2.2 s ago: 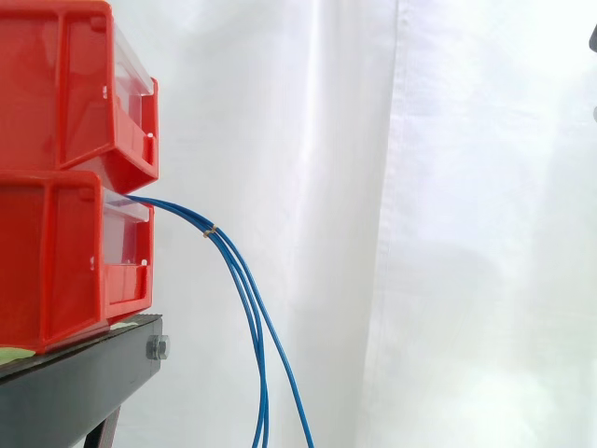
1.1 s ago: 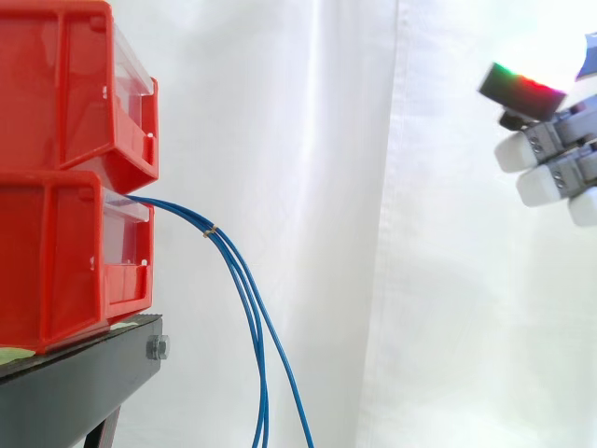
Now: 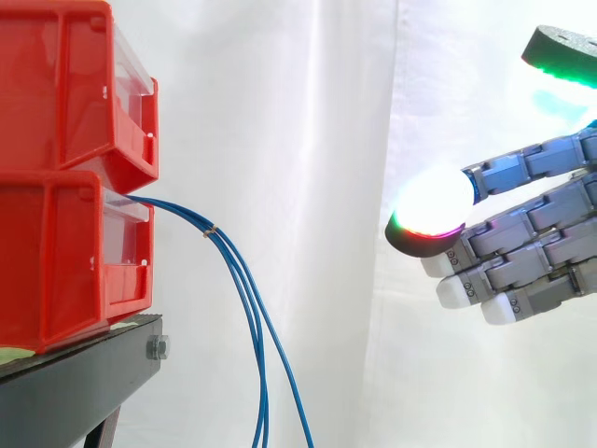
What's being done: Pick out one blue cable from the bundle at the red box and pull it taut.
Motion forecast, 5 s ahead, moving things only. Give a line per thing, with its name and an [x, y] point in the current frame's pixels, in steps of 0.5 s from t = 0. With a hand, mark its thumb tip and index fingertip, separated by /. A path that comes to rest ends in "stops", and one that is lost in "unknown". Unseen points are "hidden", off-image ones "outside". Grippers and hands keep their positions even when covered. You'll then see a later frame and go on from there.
five-fingered robot hand: [543, 95]/[420, 205] [502, 147]/[388, 240] [461, 198]/[357, 275] [408, 197]/[313, 276] [356, 195]/[269, 277] [311, 194]/[232, 277] [299, 196]/[220, 278] [287, 198]/[207, 279] [275, 203]/[196, 283] [263, 217]/[187, 295] [254, 222]/[185, 295]

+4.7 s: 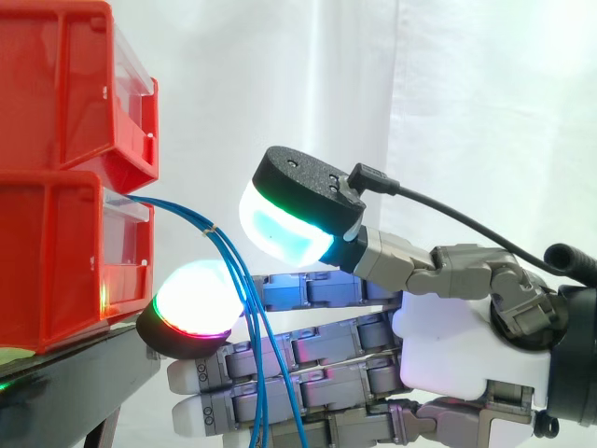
blue cable bundle: [243, 278] [243, 278] [243, 278] [243, 277] [244, 276] [250, 273] [260, 274] [289, 261] [314, 242] [328, 226] [342, 210]
five-fingered robot hand: [257, 222]/[183, 301] [252, 222]/[186, 292] [248, 222]/[188, 286] [238, 217]/[180, 274] [237, 211]/[179, 271] [233, 229]/[185, 265] [244, 241]/[200, 271] [269, 227]/[228, 258] [291, 205]/[252, 241] [307, 186]/[268, 230] [322, 168]/[284, 219]

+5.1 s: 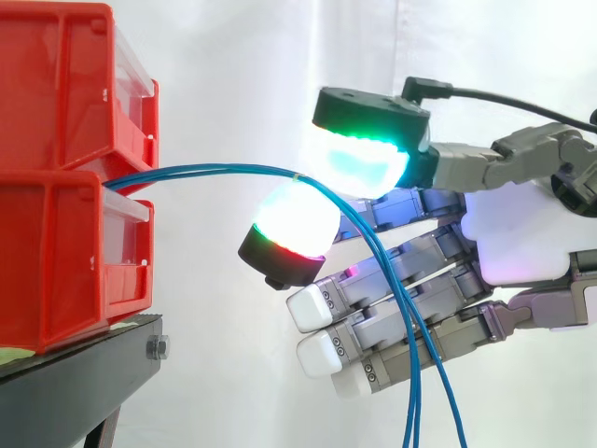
five-fingered robot hand: [326, 164]/[287, 217] [331, 174]/[289, 216] [336, 183]/[290, 215] [341, 192]/[292, 214] [326, 158]/[294, 211] [334, 178]/[298, 210] [332, 156]/[298, 209] [334, 157]/[298, 210] [335, 157]/[298, 211] [333, 165]/[300, 211] [329, 176]/[303, 210]

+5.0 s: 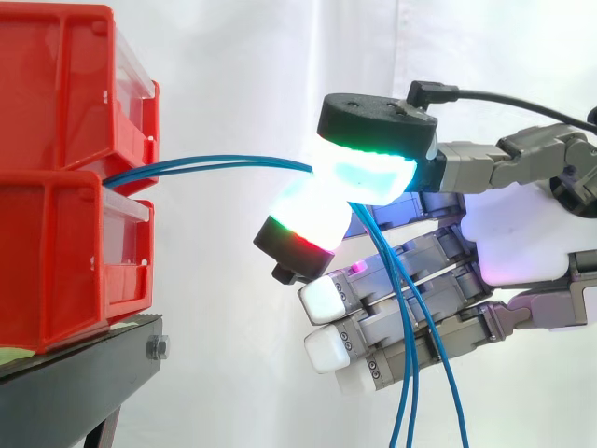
blue cable bundle: [351, 199] [352, 202] [354, 205] [354, 206] [357, 205] [359, 205] [361, 204] [357, 210] [356, 212] [360, 207] [370, 202]
five-fingered robot hand: [329, 176]/[303, 210] [324, 171]/[304, 214] [321, 165]/[304, 217] [325, 157]/[304, 217] [329, 156]/[306, 216] [331, 163]/[309, 216] [334, 169]/[312, 216] [337, 161]/[307, 223] [332, 170]/[307, 224] [331, 169]/[310, 218] [344, 180]/[321, 213]

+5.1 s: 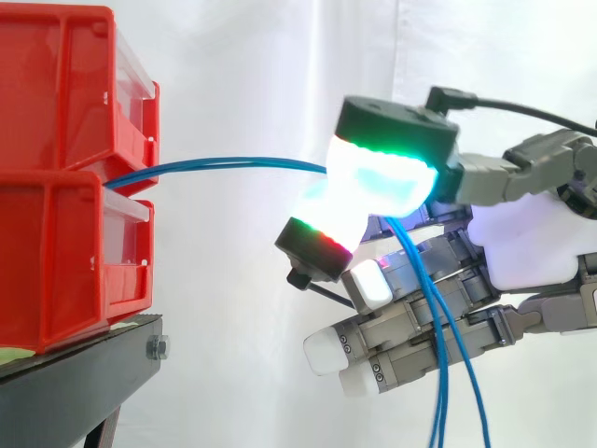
blue cable bundle: [372, 202] [368, 208] [362, 209] [362, 205] [369, 206] [368, 205] [375, 204] [369, 204] [370, 209] stops
five-fingered robot hand: [347, 183]/[324, 212] [345, 159]/[317, 221] [331, 154]/[312, 223] [337, 173]/[315, 218] [346, 188]/[317, 217] [336, 158]/[315, 217] [331, 150]/[320, 214] [324, 157]/[317, 217] [324, 158]/[318, 221] [323, 161]/[318, 224] [321, 169]/[319, 225]

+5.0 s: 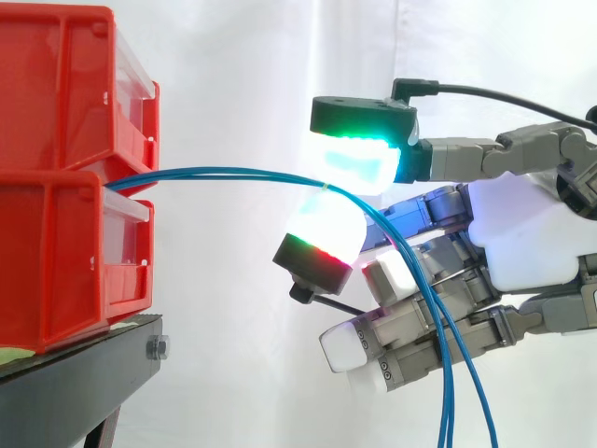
five-fingered robot hand: [321, 169]/[319, 225] [327, 148]/[318, 228] [327, 170]/[314, 229] [329, 175]/[314, 229] [335, 181]/[314, 227] [345, 190]/[314, 223] [339, 173]/[311, 223] [335, 171]/[309, 226] [334, 174]/[309, 227] [332, 164]/[308, 227] [330, 159]/[308, 227]

